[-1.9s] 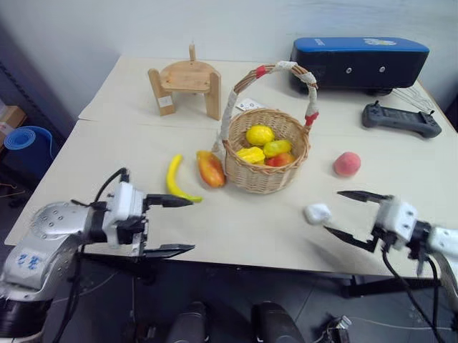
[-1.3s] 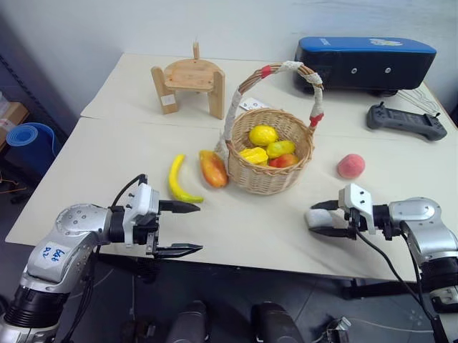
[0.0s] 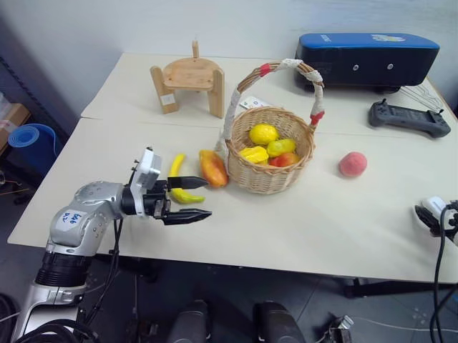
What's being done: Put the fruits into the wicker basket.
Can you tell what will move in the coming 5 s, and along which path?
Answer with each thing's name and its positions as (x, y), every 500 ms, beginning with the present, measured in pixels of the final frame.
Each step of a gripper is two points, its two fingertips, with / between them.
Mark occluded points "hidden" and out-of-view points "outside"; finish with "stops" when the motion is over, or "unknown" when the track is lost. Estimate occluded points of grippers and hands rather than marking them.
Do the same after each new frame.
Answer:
yellow banana: (176, 184) (176, 184) (176, 184) (170, 181) (163, 179) (192, 166) (273, 126) (257, 136) stops
left gripper: (209, 183)/(213, 213) (96, 189)/(117, 205) (82, 186)/(106, 194) (136, 176)/(151, 182) (165, 177)/(171, 180) (200, 156)/(205, 169) (273, 123)/(277, 129) (262, 113)/(268, 146) (102, 175)/(123, 195) (122, 164)/(140, 178) (196, 162)/(201, 165)
right gripper: (431, 202)/(415, 206) (354, 171)/(328, 205) (293, 194)/(278, 234) (298, 185)/(280, 222) (302, 177)/(281, 211) (327, 184)/(302, 215) (348, 176)/(316, 203) (347, 172)/(315, 199) (318, 181)/(293, 214) (310, 184)/(288, 218) (317, 172)/(292, 205)

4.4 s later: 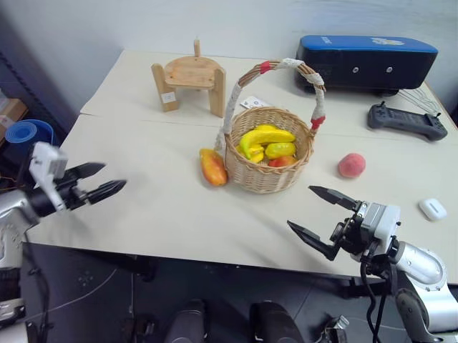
orange-red mango: (211, 169) (211, 169) (214, 166) (188, 172) (231, 150) (266, 136) (280, 149) (272, 150) stops
pink peach: (349, 165) (349, 165) (349, 165) (349, 165) (349, 165) (349, 165) (349, 165) (349, 165) (353, 163) (349, 156) (342, 147)
left gripper: (105, 165)/(127, 181) (190, 161)/(195, 164) (220, 166)/(226, 169) (192, 174)/(198, 177) (229, 150)/(235, 169) (263, 132)/(273, 152) (234, 137)/(238, 170) (188, 137)/(197, 170) (200, 136)/(209, 169) (207, 138)/(216, 170) (209, 140)/(217, 173)
right gripper: (308, 186)/(287, 221) (316, 173)/(291, 207) (322, 169)/(293, 201) (323, 170)/(293, 202) (360, 153)/(324, 182) (357, 162)/(321, 189) (399, 178)/(358, 198) (409, 173)/(368, 185) (370, 155)/(341, 158) (356, 143)/(334, 146) (350, 133)/(334, 138)

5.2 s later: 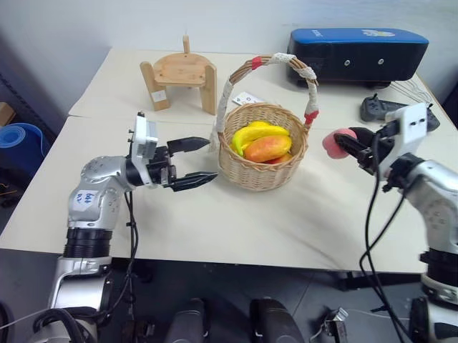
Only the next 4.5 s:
yellow banana: (257, 136) (257, 134) (256, 131) (256, 131) (256, 131) (307, 134) (371, 136) (407, 137) (406, 141) (406, 141)
orange-red mango: (269, 149) (270, 149) (271, 149) (271, 149) (271, 149) (313, 152) (367, 152) (396, 150) stops
pink peach: (340, 144) (290, 140) (243, 141) (236, 141) (236, 141) (289, 136) (354, 128) (391, 123) stops
wicker basket: (266, 144) (266, 144) (266, 144) (266, 144) (263, 141) (309, 143) (367, 144) (400, 143) stops
left gripper: (210, 141)/(218, 174) (200, 142)/(209, 173) (196, 142)/(207, 172) (197, 136)/(207, 167) (206, 128)/(215, 161) (212, 132)/(220, 166) (218, 138)/(227, 172) (219, 144)/(227, 177) (204, 162)/(212, 195) (184, 205)/(190, 239)
right gripper: (348, 129)/(333, 134) (320, 118)/(302, 134) (303, 113)/(277, 138) (332, 104)/(308, 121) (293, 109)/(278, 124) (346, 118)/(336, 126) (410, 129)/(400, 134) (449, 138)/(436, 141) (435, 162)/(411, 175) (342, 189)/(327, 223)

